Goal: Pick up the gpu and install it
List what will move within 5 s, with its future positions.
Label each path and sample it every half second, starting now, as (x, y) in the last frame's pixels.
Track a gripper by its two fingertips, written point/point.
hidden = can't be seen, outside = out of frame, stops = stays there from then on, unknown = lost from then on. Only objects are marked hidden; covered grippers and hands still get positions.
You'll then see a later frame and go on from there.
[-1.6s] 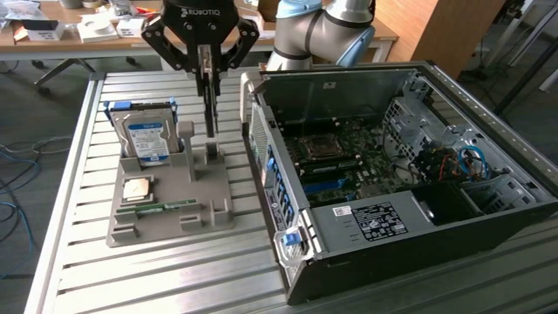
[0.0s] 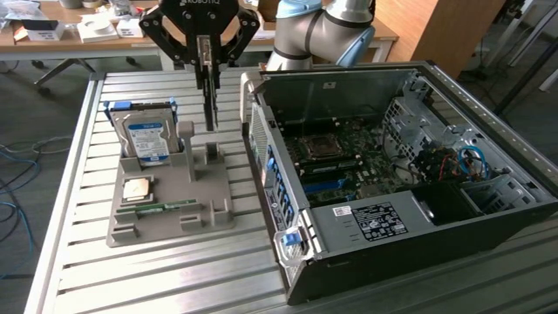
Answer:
graphics card: (208, 89) (208, 89) (208, 87) (208, 85) (213, 84) (217, 84) (221, 84) (228, 83) (236, 83) (243, 82) (250, 82)
gripper: (215, 87)/(203, 88) (215, 87)/(203, 88) (215, 84)/(202, 85) (215, 84)/(202, 84) (217, 83)/(204, 84) (221, 83)/(209, 84) (227, 83)/(215, 83) (233, 82)/(221, 83) (240, 82)/(228, 82) (247, 81)/(235, 81) (254, 80)/(242, 81)

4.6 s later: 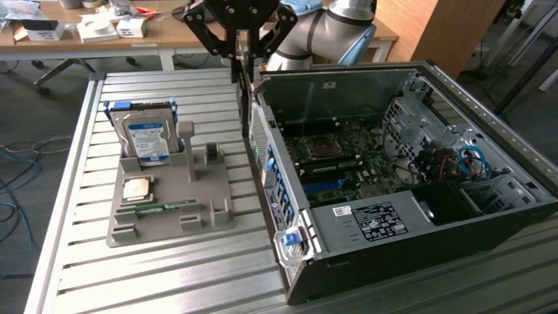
graphics card: (244, 82) (251, 82) (258, 81) (266, 81) (274, 81) (281, 81) (289, 80) (297, 79) (305, 79) (313, 79) (322, 78)
gripper: (248, 81)/(236, 81) (255, 80)/(243, 81) (262, 80)/(251, 80) (269, 79)/(258, 79) (277, 78)/(265, 79) (284, 78)/(273, 78) (291, 77)/(280, 78) (299, 77)/(288, 77) (307, 76)/(296, 76) (316, 75)/(305, 76) (324, 74)/(314, 75)

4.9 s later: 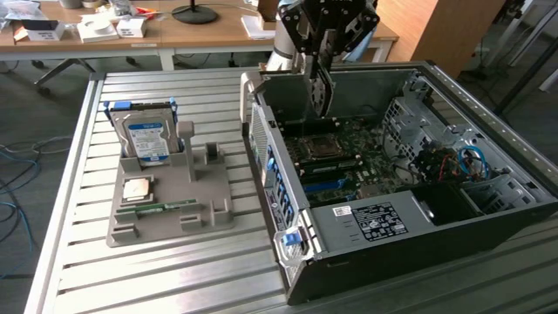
graphics card: (320, 78) (330, 78) (338, 77) (345, 76) (353, 76) (360, 75) (367, 75) (373, 74) (379, 73) (384, 72) (388, 72)
gripper: (322, 75)/(312, 75) (331, 74)/(321, 74) (339, 73)/(329, 74) (348, 73)/(338, 73) (355, 72)/(346, 72) (364, 71)/(354, 71) (370, 71)/(360, 71) (377, 70)/(367, 70) (383, 69)/(373, 70) (388, 69)/(379, 69) (393, 68)/(384, 69)

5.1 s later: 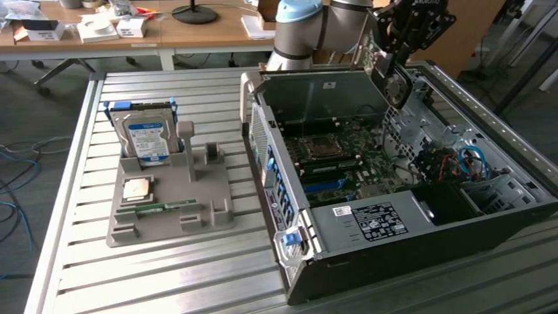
graphics card: (389, 72) (393, 70) (398, 70) (400, 70) (401, 70) stops
gripper: (394, 68)/(385, 69) (402, 68)/(393, 68) (406, 67)/(397, 68) (407, 67)/(398, 68) (411, 67)/(402, 68) stops

